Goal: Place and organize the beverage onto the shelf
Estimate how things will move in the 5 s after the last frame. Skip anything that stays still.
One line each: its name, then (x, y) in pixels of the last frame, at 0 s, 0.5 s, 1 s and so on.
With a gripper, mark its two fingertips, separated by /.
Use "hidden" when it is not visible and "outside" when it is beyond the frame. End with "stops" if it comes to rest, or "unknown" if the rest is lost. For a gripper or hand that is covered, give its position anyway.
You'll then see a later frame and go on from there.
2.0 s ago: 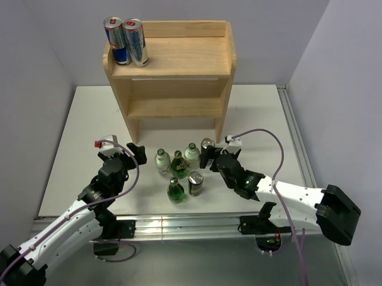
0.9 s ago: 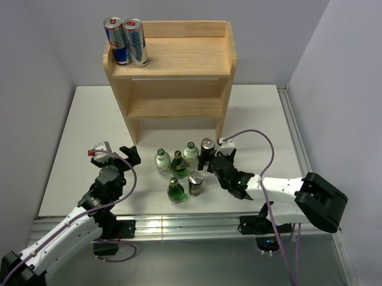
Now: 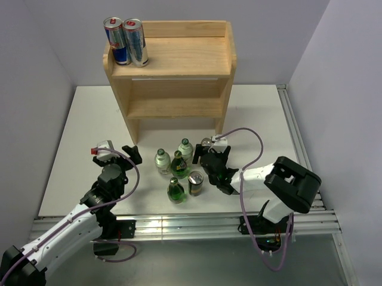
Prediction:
black and yellow can: (207, 151) (206, 150) (208, 147) (214, 131) (224, 82) (217, 54) (215, 48) (217, 44) (221, 44) stops
robot's right gripper: (197, 150)/(216, 151) (198, 150)/(214, 151) (201, 149)/(214, 150) (204, 128)/(219, 130) (208, 71)/(228, 73) (205, 43)/(225, 43) (206, 46)/(224, 46) (207, 41)/(234, 45) (212, 43)/(240, 48) (215, 50)/(243, 54) (208, 60)/(235, 62)

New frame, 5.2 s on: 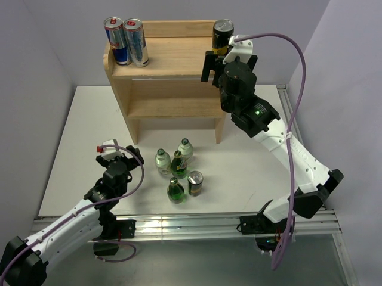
black and yellow can: (195, 183) (195, 183) (195, 183) (195, 183) (195, 183) (195, 182) (197, 179) (201, 158) (198, 104) (191, 57) (190, 52)
robot's right gripper: (208, 62)/(235, 65) (211, 75)/(237, 76) (202, 156)/(220, 150) (195, 191)/(211, 183) (189, 194)/(206, 187) (186, 188)/(204, 181) (186, 179)/(200, 175) (190, 167)/(204, 165) (185, 91)/(204, 91) (179, 45)/(200, 45) (182, 46)/(201, 45)

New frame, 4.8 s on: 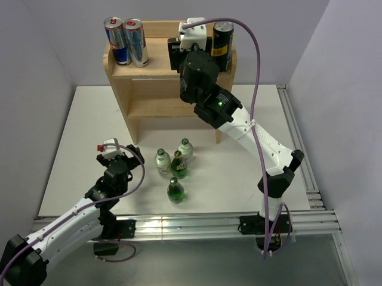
black and yellow can: (189, 52) (192, 50) (190, 49) (195, 47) stops
robot's right gripper: (179, 46)/(199, 45) (184, 45)/(203, 45) (181, 42)/(209, 43) (187, 43)/(207, 44) (187, 41)/(208, 43) (181, 49)/(208, 51) (180, 57)/(207, 59) (183, 68)/(210, 70) (182, 111)/(210, 110) (181, 194)/(200, 182) (175, 206)/(192, 195)

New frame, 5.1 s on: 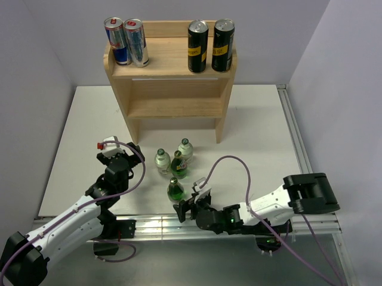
green glass bottle: (175, 191) (175, 190) (174, 191) (173, 191) (171, 192) (178, 171) (204, 121) (202, 106) (206, 99) (208, 96) (208, 95)
robot's right gripper: (174, 205)/(191, 194) (165, 196)/(182, 186) (162, 195)/(180, 186) (162, 190)/(177, 183) (162, 192)/(178, 185) (167, 169)/(185, 162) (194, 121)/(213, 120) (192, 109)/(211, 108) (197, 103)/(216, 102) (200, 96)/(217, 98) (202, 93)/(220, 97)

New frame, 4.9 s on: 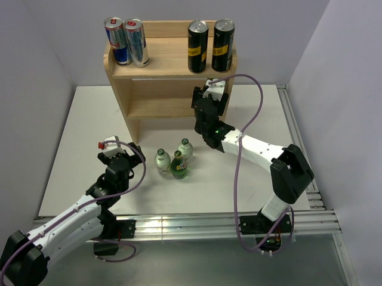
green glass bottle: (179, 165) (179, 165) (179, 165) (179, 165) (179, 165) (179, 165) (179, 165) (179, 165) (179, 164) (182, 167) (184, 122)
robot's left gripper: (119, 153)/(139, 146) (119, 152)/(138, 146) (119, 152)/(138, 146) (119, 152)/(138, 145) (119, 152)/(138, 145) (123, 150)/(142, 146) (132, 152)/(152, 151) stops
robot's right gripper: (202, 93)/(219, 97) (201, 93)/(220, 97) (199, 92)/(221, 97) (200, 101)/(222, 105) (197, 118)/(220, 121) (187, 177)/(207, 172) (174, 181)/(193, 174) (169, 169)/(187, 164) (170, 168)/(185, 164) (174, 175)/(191, 170) (171, 127)/(190, 126)

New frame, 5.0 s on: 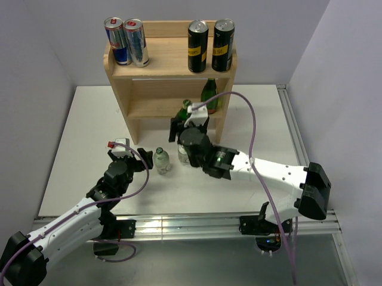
green glass bottle: (184, 117) (186, 103) (187, 97) (190, 96) (192, 96) stops
robot's left gripper: (132, 152)/(151, 151) (132, 152)/(151, 151) (132, 152)/(151, 151) (131, 152)/(151, 151) (131, 152)/(151, 151) (131, 152)/(151, 151) (131, 152)/(150, 151) (131, 152)/(150, 151) (133, 152)/(152, 151) (141, 147)/(160, 150) (151, 155)/(169, 158)
robot's right gripper: (172, 124)/(191, 122) (177, 111)/(196, 109) (178, 105)/(196, 104) (182, 100)/(200, 101) (186, 99)/(204, 101) (184, 98)/(204, 101) (183, 100)/(204, 103) (185, 109)/(207, 113) (184, 141)/(207, 144) (195, 168)/(217, 171) (203, 174)/(225, 178)

